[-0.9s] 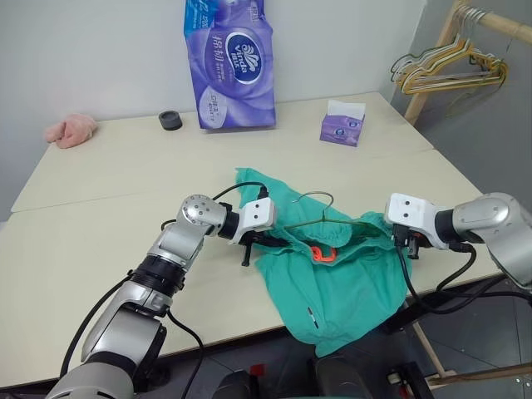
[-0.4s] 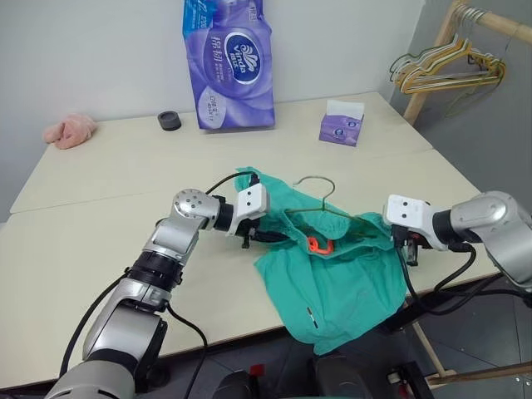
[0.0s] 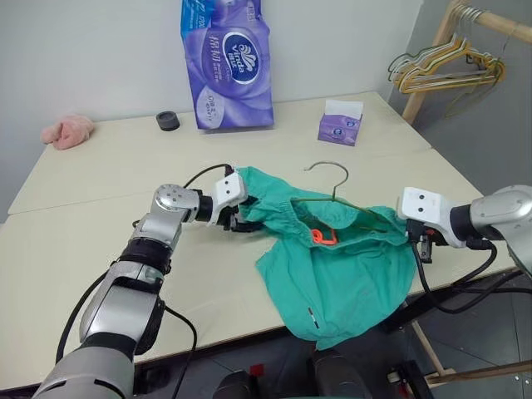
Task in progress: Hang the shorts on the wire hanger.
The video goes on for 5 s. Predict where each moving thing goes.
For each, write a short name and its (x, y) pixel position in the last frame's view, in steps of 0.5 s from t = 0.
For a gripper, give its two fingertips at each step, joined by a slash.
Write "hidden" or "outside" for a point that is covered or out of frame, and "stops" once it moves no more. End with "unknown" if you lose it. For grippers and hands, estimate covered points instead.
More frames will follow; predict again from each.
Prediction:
green shorts: (332, 260) (332, 259) (335, 259) (337, 257) (334, 255) (335, 244) (385, 241) (443, 219) (500, 192) (516, 194) (518, 197)
olive wire hanger: (331, 209) (330, 209) (335, 207) (338, 208) (334, 204) (366, 176) (453, 166) (500, 165) hidden hidden hidden
left gripper: (260, 200)/(267, 225) (265, 202)/(267, 219) (261, 208)/(261, 211) (258, 202)/(258, 205) (263, 185)/(265, 209) (227, 153)/(242, 174) (321, 173)/(328, 202) (386, 154)/(396, 191) (440, 137)/(450, 183) (457, 128)/(469, 176) (468, 149)/(471, 201)
right gripper: (372, 230)/(372, 227) (374, 233)/(374, 229) (382, 237)/(382, 234) (388, 242)/(388, 239) (385, 240)/(385, 237) (393, 253)/(395, 249) (440, 251)/(442, 249) (478, 246)/(480, 244) outside outside outside

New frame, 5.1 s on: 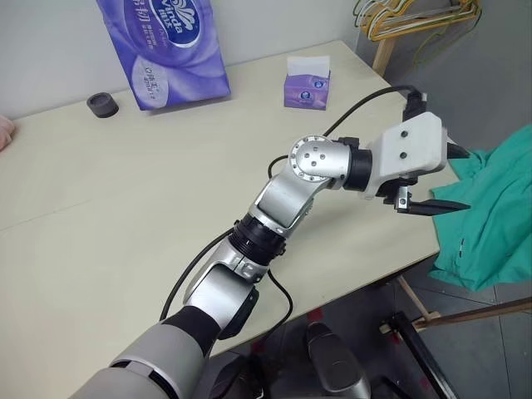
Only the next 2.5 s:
green shorts: (518, 198) (518, 199) (517, 202) (514, 202) (530, 245) (530, 278)
left gripper: (471, 155)/(471, 207) (466, 142)/(473, 191) (463, 123)/(477, 167) (419, 108)/(439, 145) (263, 136)/(301, 149) (205, 170)/(240, 170)
right gripper: outside outside outside (499, 128)/(530, 104) (396, 131)/(447, 112) (337, 182)/(371, 171)

